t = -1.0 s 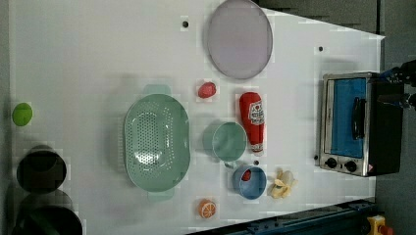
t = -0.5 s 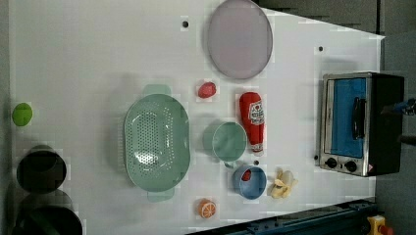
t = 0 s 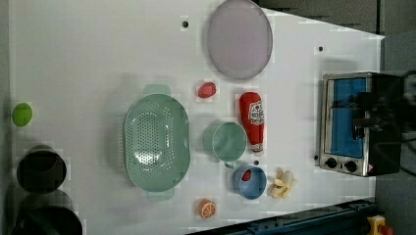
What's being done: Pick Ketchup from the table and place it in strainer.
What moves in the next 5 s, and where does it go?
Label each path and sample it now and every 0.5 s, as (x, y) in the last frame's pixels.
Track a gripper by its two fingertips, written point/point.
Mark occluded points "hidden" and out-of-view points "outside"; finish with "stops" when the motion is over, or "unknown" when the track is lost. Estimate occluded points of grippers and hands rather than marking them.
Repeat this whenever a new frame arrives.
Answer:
red ketchup bottle: (253, 121) (253, 121) (253, 121) (253, 121) (257, 116) (285, 111) (308, 108) (261, 124) (209, 138) (174, 139) (153, 143)
robot gripper: (333, 105)/(353, 123) (276, 121)/(287, 120) (260, 118)/(269, 119) (248, 127)/(256, 127) (248, 127)/(257, 127) (277, 122)/(288, 124) (299, 120)/(313, 122) (252, 137)/(265, 140) (198, 150)/(212, 155) (164, 149)/(177, 153) (146, 148)/(157, 150)

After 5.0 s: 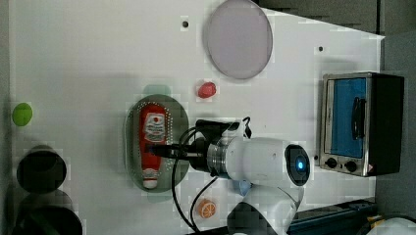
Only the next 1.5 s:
robot gripper: (145, 149)/(156, 151) (161, 137)/(173, 140) (250, 96)/(274, 112) (355, 105)/(371, 135)

